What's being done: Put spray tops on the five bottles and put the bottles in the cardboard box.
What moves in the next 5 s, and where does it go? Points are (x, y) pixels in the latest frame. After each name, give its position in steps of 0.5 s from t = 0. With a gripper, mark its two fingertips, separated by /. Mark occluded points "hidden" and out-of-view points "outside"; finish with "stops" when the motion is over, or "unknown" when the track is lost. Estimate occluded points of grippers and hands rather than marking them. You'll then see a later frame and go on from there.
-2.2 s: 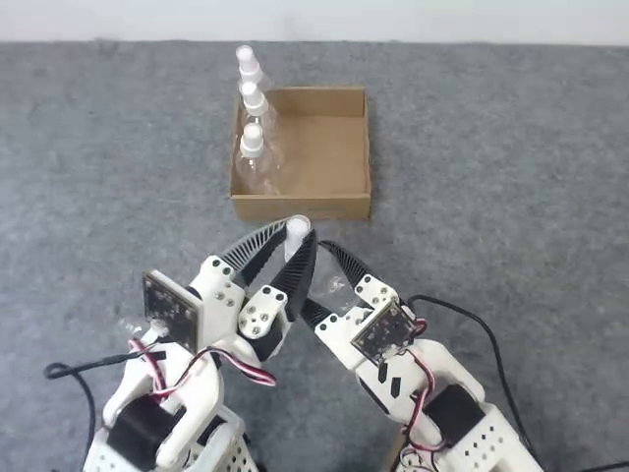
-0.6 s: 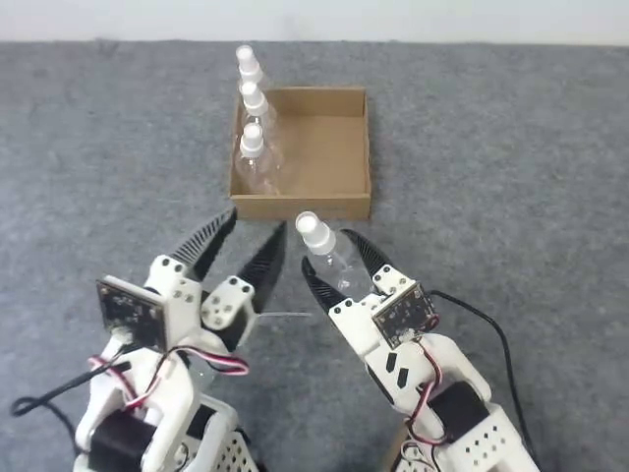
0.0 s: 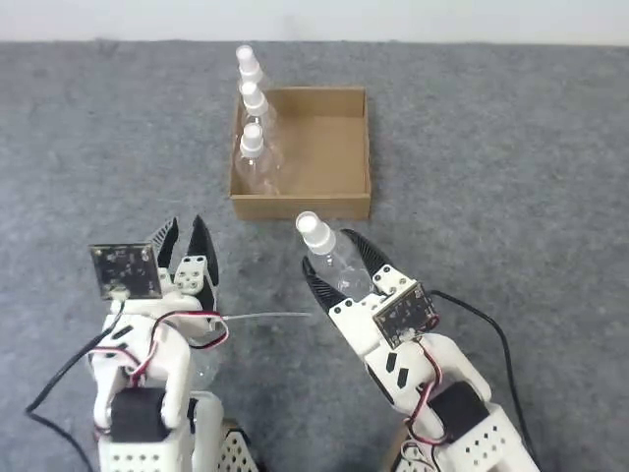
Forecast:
clear bottle with white spray top: (334, 260) (345, 246) (355, 233) (354, 194) (345, 140) (338, 105) (329, 98) (324, 102) (324, 113) stops
right gripper: (304, 257)/(341, 229) (311, 240)/(355, 213) (318, 223)/(368, 196) (318, 187)/(370, 165) (313, 138)/(363, 124) (310, 104)/(357, 98) (304, 95)/(347, 86) (300, 97)/(340, 87) (300, 107)/(337, 98) stops

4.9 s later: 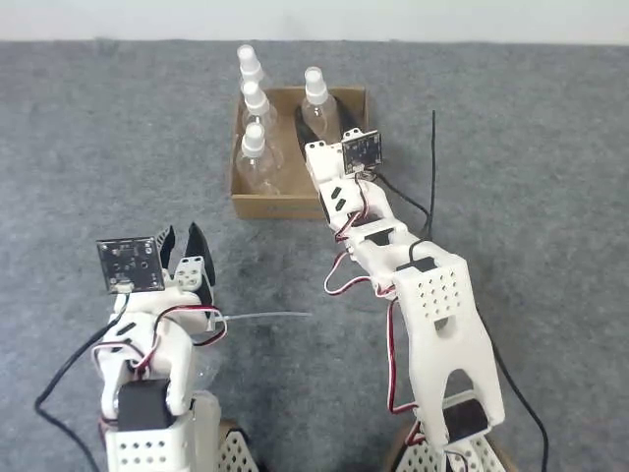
clear bottle with white spray top: (321, 115) (324, 113) (324, 114) (326, 116) (325, 116) (332, 115) (342, 122) (342, 127) stops
cardboard box: (301, 152) (301, 152) (301, 152) (301, 152) (301, 152) (303, 153) (306, 159) stops
right gripper: (298, 105)/(334, 96) (301, 103)/(340, 93) (302, 104)/(340, 92) (304, 106)/(342, 95) (303, 106)/(341, 95) (307, 108)/(361, 94) (311, 116)/(364, 102) (309, 117)/(363, 102) (311, 119)/(367, 102) (320, 125)/(378, 107) (328, 131)/(389, 113)

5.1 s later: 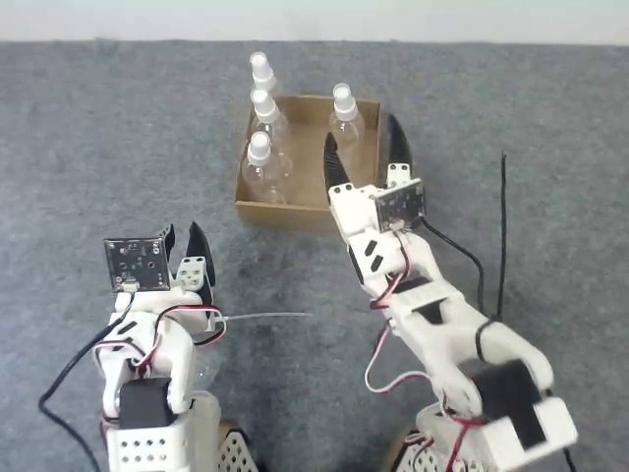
white spray top with tube: (228, 319) (228, 319) (228, 319) (228, 319) (228, 319) (228, 319) (228, 319) (228, 319) (228, 319) (230, 312) (232, 305)
left gripper: (172, 224)/(194, 221) (172, 224)/(194, 221) (106, 231)/(128, 221) (75, 256)/(97, 237) (30, 289)/(64, 248) (23, 296)/(57, 253) (22, 307)/(57, 261) (27, 312)/(61, 265) (5, 326)/(34, 277) (0, 330)/(17, 274) (0, 330)/(3, 268)
right gripper: (329, 132)/(391, 114) (319, 137)/(330, 132) (272, 182)/(281, 177) (261, 199)/(270, 192) (246, 234)/(255, 227) (225, 264)/(234, 257) (203, 286)/(211, 278) (181, 328)/(196, 299) (174, 353)/(194, 313) (175, 363)/(197, 320) (178, 371)/(200, 325)

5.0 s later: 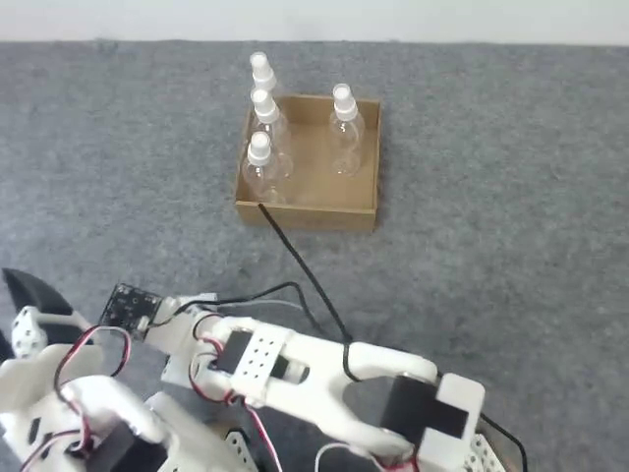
white spray top with tube: (232, 305) (236, 303) hidden hidden hidden (236, 291) stops
left gripper: (0, 330)/(3, 268) (0, 327)/(6, 270) (0, 326)/(7, 270) (5, 320)/(17, 267) (12, 312)/(29, 262) (18, 304)/(42, 258) stops
right gripper: (178, 371)/(200, 325) (186, 361)/(204, 324) (205, 344)/(223, 309) (239, 334)/(259, 299) (276, 325)/(298, 292) (313, 317)/(337, 286) (335, 312)/(360, 282) (339, 308)/(363, 279) (337, 304)/(360, 276) (335, 300)/(357, 272) (332, 297)/(354, 269)

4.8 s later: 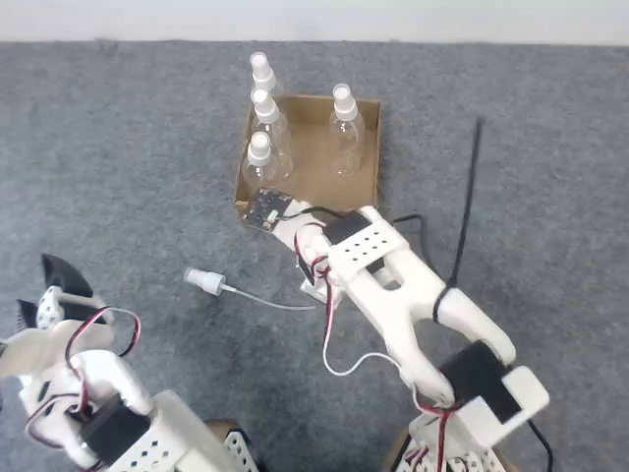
clear bottle without top: hidden hidden hidden (368, 295) (368, 295) (368, 296) (368, 302) (369, 309) hidden hidden hidden
left gripper: (17, 300)/(41, 254) (18, 300)/(42, 254) (20, 301)/(44, 255) (20, 301)/(44, 255) (20, 301)/(44, 255) (20, 301)/(44, 255) (26, 295)/(52, 250) (52, 274)/(86, 238) (93, 262)/(137, 236) (125, 271)/(169, 252) (145, 276)/(183, 262)
right gripper: (332, 297)/(354, 269) (341, 304)/(362, 276) (356, 314)/(376, 285) (362, 315)/(381, 284) (362, 313)/(380, 284) (357, 316)/(380, 280) (348, 323)/(379, 279) (345, 325)/(375, 283) (341, 316)/(369, 279) (343, 312)/(370, 278) (347, 309)/(372, 277)

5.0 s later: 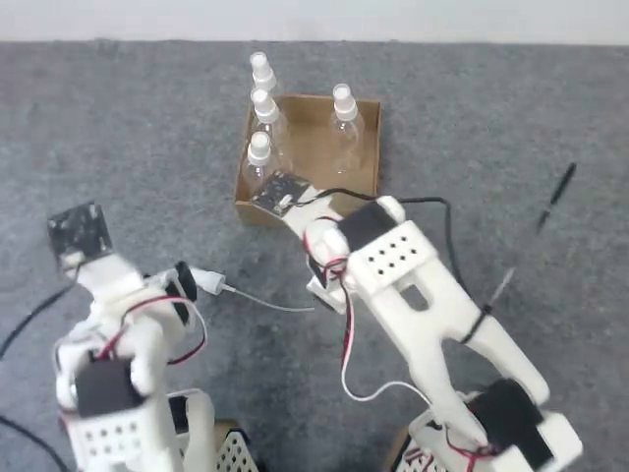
white spray top with tube: (236, 291) (236, 291) (236, 291) (236, 291) (235, 294) (233, 300) (227, 307) (224, 309) (216, 307) (209, 304) (197, 276)
left gripper: (145, 276)/(183, 262) (165, 286)/(192, 267) (177, 291)/(200, 267) (189, 292)/(210, 268) (194, 290)/(214, 269) (194, 285)/(211, 269) (195, 279)/(208, 270) (192, 280)/(205, 271) (182, 273)/(195, 262) (171, 265)/(185, 253) (155, 241)/(168, 229)
right gripper: (347, 309)/(372, 277) (365, 291)/(392, 262) (376, 276)/(405, 248) (375, 275)/(404, 248) (374, 275)/(403, 248) (374, 275)/(403, 248) (374, 275)/(403, 248) (374, 275)/(403, 248) (372, 274)/(404, 248) (371, 272)/(405, 248) (354, 245)/(396, 225)

